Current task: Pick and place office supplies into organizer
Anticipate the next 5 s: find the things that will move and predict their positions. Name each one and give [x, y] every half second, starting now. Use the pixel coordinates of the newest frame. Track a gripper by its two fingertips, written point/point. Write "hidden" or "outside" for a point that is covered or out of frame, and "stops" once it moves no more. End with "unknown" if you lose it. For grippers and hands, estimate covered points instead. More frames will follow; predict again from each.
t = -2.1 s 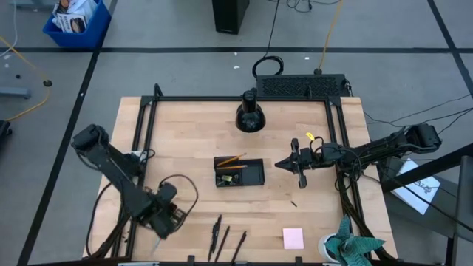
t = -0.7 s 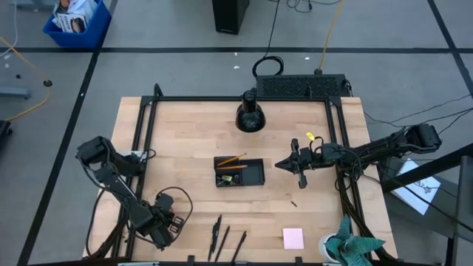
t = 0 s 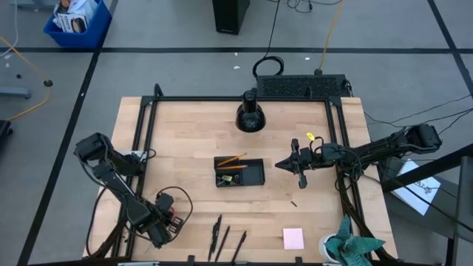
red-handled scissors: [167, 224] [180, 210] [199, 189] [223, 155] [233, 150] [235, 153] [236, 156] [237, 160] [237, 164] [236, 165] [230, 164]
black desk organizer: [239, 172] [239, 172] [239, 172] [239, 172] [239, 172] [242, 175] [245, 177] [239, 178] [232, 179] stops
yellow pencil: [231, 160] [231, 160] [231, 160] [231, 160] [231, 160] [234, 165] [237, 170] [231, 170] [225, 169] stops
robot's left gripper: [170, 215]/[171, 217] [186, 204]/[188, 205] [206, 181]/[206, 182] [229, 152]/[229, 152] [236, 146]/[236, 147] [239, 150]/[239, 151] [240, 153]/[240, 154] [240, 163]/[240, 164] [241, 159]/[241, 160] [240, 163]/[241, 165] [233, 161]/[233, 162]

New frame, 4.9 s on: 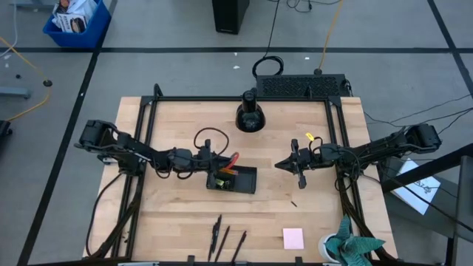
robot's left gripper: [233, 160]/[233, 162] [236, 164]/[236, 166] [235, 161]/[236, 168] [219, 148]/[220, 151] [212, 146]/[213, 146] [216, 156]/[216, 157] [216, 163]/[216, 163] [213, 155]/[213, 155] [206, 185]/[206, 185] [218, 228]/[218, 228] [228, 231]/[230, 235]

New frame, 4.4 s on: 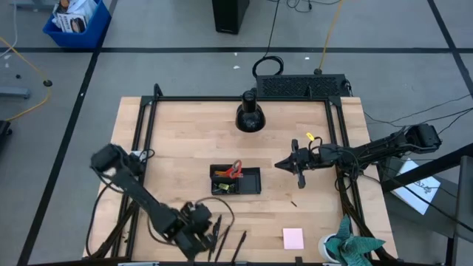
black pen: [217, 233] [217, 233] [217, 233] [217, 233] [217, 233] [217, 233] [218, 233] [218, 228] [219, 220] [220, 212] [224, 199]
black marker: [212, 242] [212, 242] [212, 242] [212, 242] [212, 242] [212, 242] [213, 242] [211, 238] [211, 232] [210, 227] [210, 223]
dark red pen: [222, 244] [222, 244] [222, 244] [222, 244] [222, 245] [222, 245] [221, 242] [212, 235] [204, 228] [195, 221] [190, 216]
robot's left gripper: [213, 224]/[213, 224] [228, 230]/[230, 233] [228, 231]/[232, 239] [228, 230]/[232, 238] [228, 234]/[232, 242] [226, 229]/[229, 238] [224, 218]/[227, 226] [224, 224]/[224, 225] [237, 226]/[237, 226] [249, 221]/[249, 221] [242, 181]/[243, 181]

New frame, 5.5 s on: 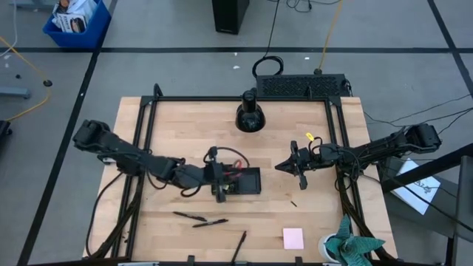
black pen: [234, 177] [236, 169] [234, 165] [234, 171] [228, 170] [224, 169] stops
robot's left gripper: [242, 170]/[242, 171] [243, 167]/[243, 167] [241, 162]/[241, 162] [242, 167]/[242, 167] [235, 167]/[235, 167] [228, 165]/[228, 166] [227, 163]/[227, 167] [230, 160]/[232, 170] [204, 189]/[204, 198] [194, 213]/[193, 220] [192, 214]/[191, 221]

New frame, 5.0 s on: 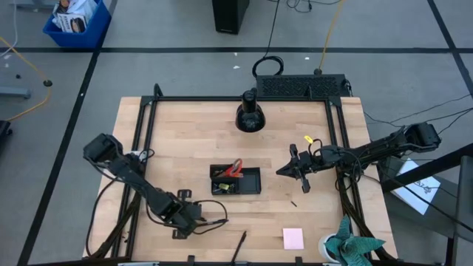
dark red pen: [190, 216] [191, 216] [192, 216] [211, 209] [220, 189] [227, 170] [227, 169] [227, 170] stops
robot's left gripper: [192, 214]/[191, 221] [200, 210]/[199, 216] [202, 210]/[202, 212] [218, 210]/[217, 210] [230, 190]/[230, 191] [229, 167]/[229, 167] [233, 166]/[233, 167] [232, 167]/[232, 169] [232, 165]/[232, 171] [221, 171]/[222, 180] [220, 214]/[221, 222]

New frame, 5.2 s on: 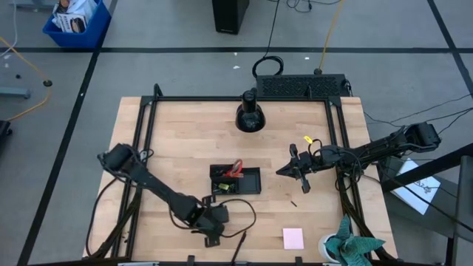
black marker: hidden hidden hidden [220, 212] [228, 172] [232, 169] [230, 168] [227, 169] stops
robot's left gripper: [222, 220]/[222, 228] [221, 218]/[221, 225] [225, 228]/[224, 229] [231, 208]/[231, 209] [232, 174]/[232, 176] [238, 165]/[239, 167] [230, 162]/[231, 164] [228, 161]/[228, 163] [229, 164]/[229, 165] [230, 166]/[230, 167] [229, 164]/[231, 170]

